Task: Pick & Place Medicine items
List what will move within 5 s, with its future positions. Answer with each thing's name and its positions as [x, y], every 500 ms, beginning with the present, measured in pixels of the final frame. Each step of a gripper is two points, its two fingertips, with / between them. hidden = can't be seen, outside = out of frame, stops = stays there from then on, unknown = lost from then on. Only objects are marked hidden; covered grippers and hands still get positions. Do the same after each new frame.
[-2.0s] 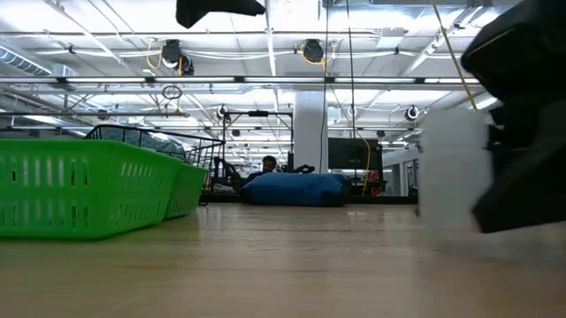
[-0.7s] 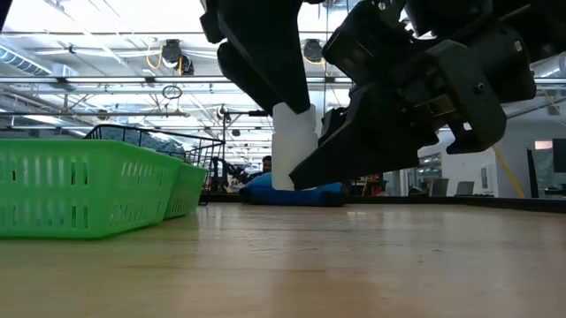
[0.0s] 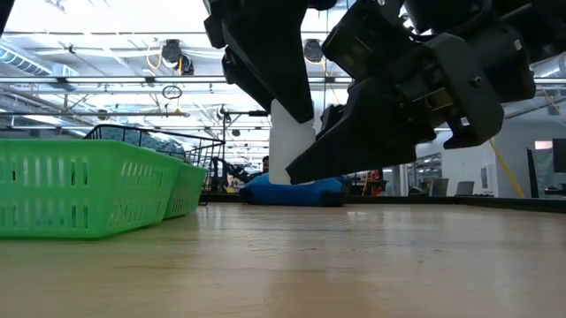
white plastic medicine bottle: [293, 142] [284, 99] [165, 118] [46, 137] [48, 156] [50, 174] [51, 189] stops
robot's left gripper: [298, 131]/[307, 124] [289, 98]/[294, 89] [150, 25]/[145, 10] [66, 113]/[59, 110] [76, 169]/[70, 170] [88, 166]/[78, 167] [129, 8]/outside outside [159, 39]/[140, 5] [155, 75]/[132, 44] [156, 76]/[132, 45]
robot's right gripper: [302, 164]/[297, 166] [304, 160]/[295, 163] [326, 96]/[312, 112] [349, 68]/[332, 90] [349, 65]/[332, 87] [349, 62]/[332, 87] [391, 6]/[368, 36] outside outside outside/[451, 27] [473, 36]/[450, 58]

